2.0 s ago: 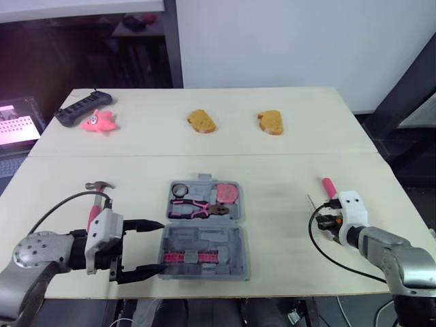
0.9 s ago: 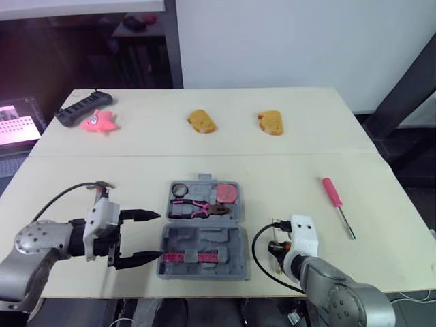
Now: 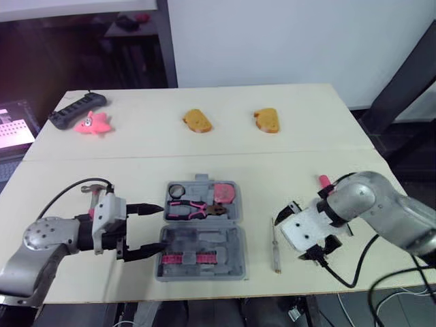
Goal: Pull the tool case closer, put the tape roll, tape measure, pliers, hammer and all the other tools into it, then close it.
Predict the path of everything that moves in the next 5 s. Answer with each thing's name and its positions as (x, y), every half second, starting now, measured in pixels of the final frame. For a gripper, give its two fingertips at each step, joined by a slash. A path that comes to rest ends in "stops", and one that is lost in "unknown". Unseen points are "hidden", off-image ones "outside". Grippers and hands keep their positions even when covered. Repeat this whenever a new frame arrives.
clear tester screwdriver: (275, 247) (275, 247) (278, 248) (277, 241) (270, 234) (273, 236) (273, 236) (272, 236) (272, 235) (270, 230) (255, 211)
left gripper: (165, 209)/(168, 245) (168, 217)/(172, 255) (168, 215)/(172, 253) (170, 213)/(174, 250) (172, 213)/(176, 249) (171, 212)/(176, 248) (171, 210)/(175, 246) (170, 207)/(174, 242) (169, 205)/(173, 239) (167, 206)/(171, 240) (162, 204)/(167, 237)
right gripper: (275, 223)/(300, 258) (266, 242)/(289, 244) (274, 244)/(283, 245) (270, 240)/(274, 237) (263, 230)/(269, 226) (264, 230)/(275, 226) (260, 236)/(283, 228) (260, 235)/(284, 228) (262, 235)/(282, 230) (268, 232)/(274, 229) (254, 215)/(259, 212)

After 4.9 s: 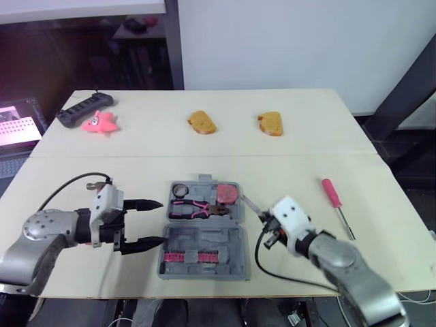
clear tester screwdriver: (261, 214) (229, 202) (214, 206) (204, 212) (199, 218) (193, 224) (191, 231) stops
pink-handled hammer: (95, 210) (97, 210) (92, 213) (89, 214) (88, 215) stops
pink-handled screwdriver: (337, 206) hidden hidden hidden hidden (330, 200) stops
left gripper: (163, 205)/(168, 238) (157, 199)/(163, 231) (149, 205)/(153, 237) (144, 210)/(146, 242) (141, 214)/(143, 247) (138, 217)/(139, 252) stops
right gripper: (260, 218)/(265, 215) (230, 205)/(233, 200) (211, 209)/(213, 204) (201, 214)/(202, 209) (196, 221)/(197, 215) (192, 227)/(192, 222) (189, 234)/(189, 228) (188, 235)/(189, 230) (185, 240)/(187, 227) (179, 240)/(181, 227) (176, 236)/(178, 228)

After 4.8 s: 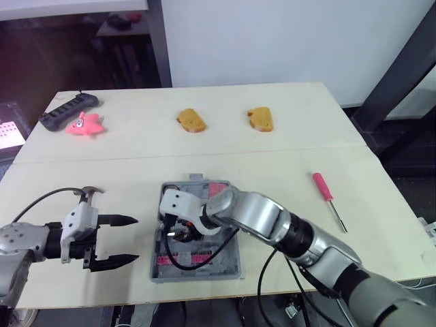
pink-handled hammer: (85, 217) (86, 216) (87, 216) (87, 216) (87, 216) (87, 215) (87, 216) (87, 216) (87, 215) (89, 214) (95, 211)
pink-handled screwdriver: (328, 200) (329, 200) (329, 200) (329, 200) (329, 200) (330, 200) (329, 200) (329, 200) (330, 200) (332, 202) (337, 205)
left gripper: (138, 221)/(140, 256) (138, 219)/(140, 253) (138, 217)/(140, 251) (138, 216)/(140, 250) (138, 216)/(140, 250) (138, 216)/(140, 250) (138, 216)/(140, 250) (138, 216)/(140, 250) (139, 216)/(141, 250) (132, 217)/(136, 250) (116, 219)/(122, 251)
right gripper: (174, 238)/(177, 228) (179, 234)/(181, 228) (182, 232)/(183, 228) (184, 232)/(185, 228) (186, 233)/(186, 229) (185, 233)/(186, 229) (183, 233)/(184, 229) (182, 233)/(183, 229) (184, 234)/(184, 230) (206, 228)/(206, 225) (256, 210)/(257, 207)

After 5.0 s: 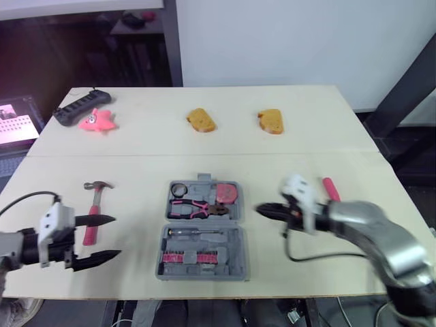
pink-handled hammer: (95, 211) (95, 210) (96, 209) (97, 209) (99, 208) (97, 209) (96, 209) (109, 211) (142, 221) (187, 238) (202, 239)
left gripper: (116, 219)/(122, 251) (73, 224)/(86, 250) (73, 216)/(82, 236) (84, 205)/(86, 219) (95, 194)/(90, 202) (108, 200)/(90, 202) (108, 205)/(93, 203) (122, 205)/(113, 202) (158, 214)/(154, 210) (204, 237)/(202, 232) (218, 239)/(216, 234)
right gripper: (256, 210)/(257, 207) (315, 242)/(330, 225) (301, 242)/(316, 216) (269, 233)/(280, 202) (237, 224)/(244, 187) (221, 231)/(227, 193) (221, 233)/(229, 195) (229, 233)/(238, 197) (244, 235)/(253, 201) (257, 239)/(267, 206) (255, 238)/(267, 206)

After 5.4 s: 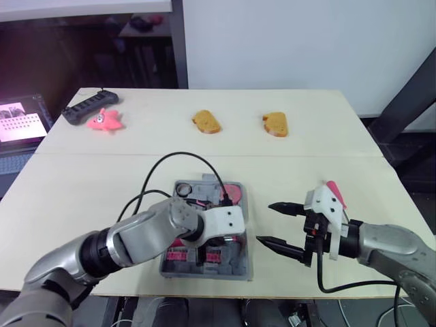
left gripper: (223, 243)/(221, 236) (221, 251)/(221, 245) (221, 248)/(221, 242) (219, 253)/(219, 237) (215, 245)/(210, 233) (211, 239)/(208, 235) (208, 234)/(207, 238) (208, 234)/(207, 238) (208, 234)/(207, 238) (207, 236)/(206, 239) (206, 238)/(206, 241)

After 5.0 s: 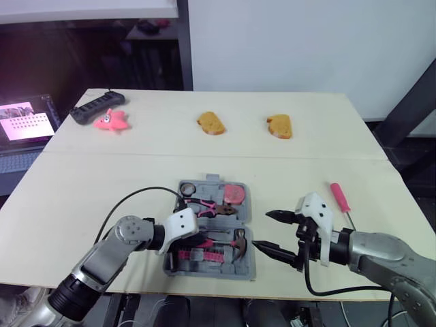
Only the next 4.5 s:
left gripper: (206, 238)/(206, 241) (206, 242)/(205, 245) (155, 229)/(154, 231) (104, 215)/(104, 217) (51, 221)/(66, 244) (55, 219)/(70, 243) (140, 217)/(148, 247) (165, 219)/(174, 252) stops
right gripper: (251, 242)/(265, 214) (251, 245)/(266, 215) (272, 238)/(287, 212) (293, 231)/(309, 208) (343, 242)/(364, 223) (341, 245)/(362, 225) (330, 208)/(349, 210) (334, 204)/(353, 206) (338, 212)/(348, 211) (336, 212)/(344, 211)

